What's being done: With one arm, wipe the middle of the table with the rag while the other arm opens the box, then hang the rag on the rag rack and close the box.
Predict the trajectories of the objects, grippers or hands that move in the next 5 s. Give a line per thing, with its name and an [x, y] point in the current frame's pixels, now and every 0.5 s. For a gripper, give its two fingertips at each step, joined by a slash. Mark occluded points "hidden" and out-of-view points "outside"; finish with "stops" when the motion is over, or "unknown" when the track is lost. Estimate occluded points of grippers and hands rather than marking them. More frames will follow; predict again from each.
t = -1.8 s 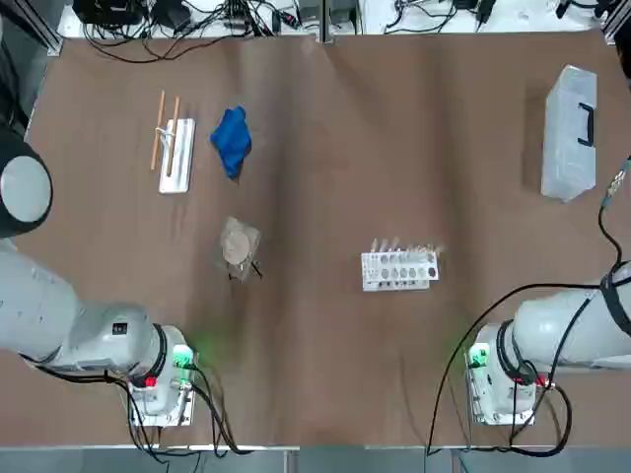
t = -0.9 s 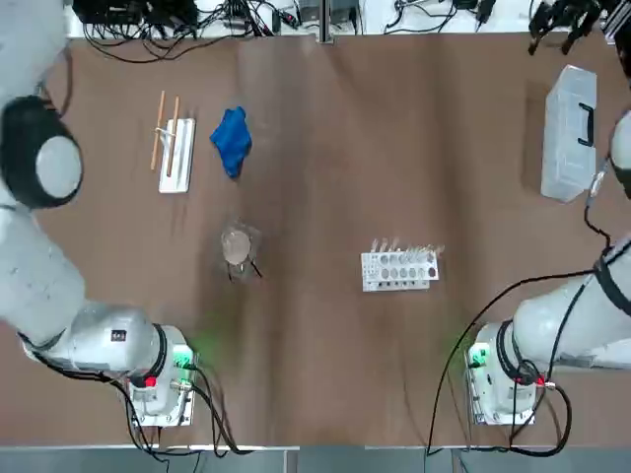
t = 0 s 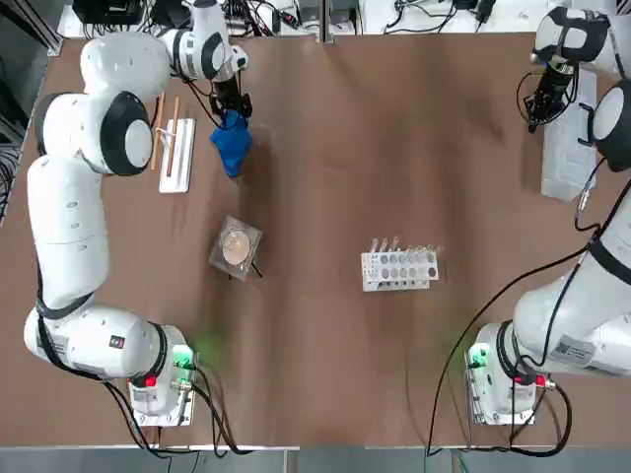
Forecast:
blue rag: [232, 141] [234, 145] [258, 142] [303, 151] [316, 153] [292, 143] [254, 145] [223, 136] [195, 124] [167, 112] [159, 112]
clear plastic box with black handle: [570, 133] [570, 133] [570, 133] [570, 133] [571, 132] [584, 133] [588, 134] stops
left gripper: [223, 122]/[246, 121] [234, 129]/[247, 131] [262, 126]/[274, 128] [310, 134]/[321, 136] [319, 136]/[331, 138] [286, 121]/[296, 122] [244, 120]/[254, 121] [212, 110]/[222, 110] [183, 96]/[193, 96] [154, 83]/[164, 82] [148, 83]/[158, 82]
right gripper: [530, 131]/[536, 123] [543, 131]/[547, 123] [554, 128]/[558, 120] [557, 128]/[561, 120] [572, 124]/[575, 116] [607, 130]/[606, 119] [619, 138]/[616, 126] [607, 121]/[612, 111] [591, 97]/[605, 91] [575, 74]/[599, 71] [565, 59]/[595, 58]

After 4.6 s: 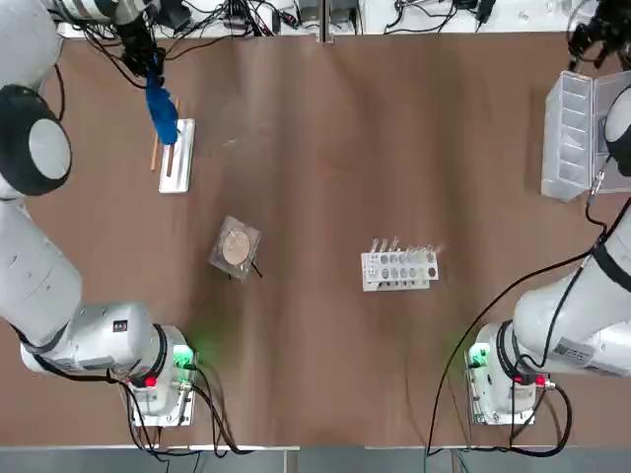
left gripper: [148, 80]/[158, 79] [148, 84]/[158, 83] [148, 89]/[158, 88] [150, 94]/[160, 93] [149, 95]/[164, 93] [155, 95]/[174, 93] [163, 97]/[182, 95] [167, 86]/[187, 84] [167, 53]/[189, 53] [168, 33]/[191, 34] outside
right gripper: [572, 69]/[597, 67] [563, 57]/[594, 56] [554, 45]/[590, 44] [551, 36]/[590, 35] [552, 30]/[592, 29] [550, 26]/[590, 25] [549, 26]/[589, 25] [549, 26]/[589, 25] outside outside outside

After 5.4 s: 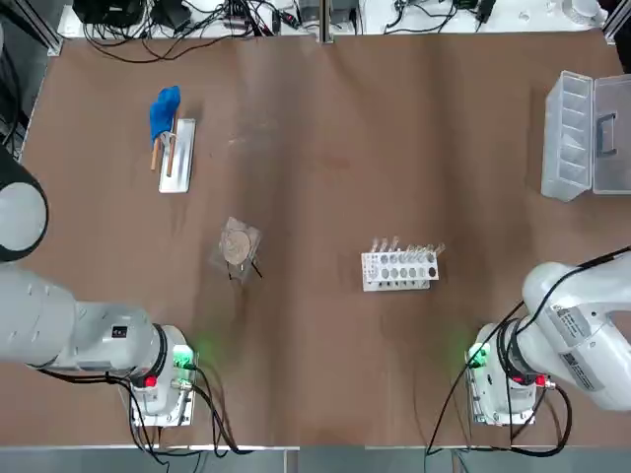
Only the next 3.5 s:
clear plastic box with black handle: [590, 135] [590, 135] [581, 134] [572, 133] stops
right gripper: outside outside outside [570, 122]/[580, 108] [572, 121]/[581, 108] [586, 91]/[593, 84] [572, 55]/[589, 53] [550, 19]/[581, 21]

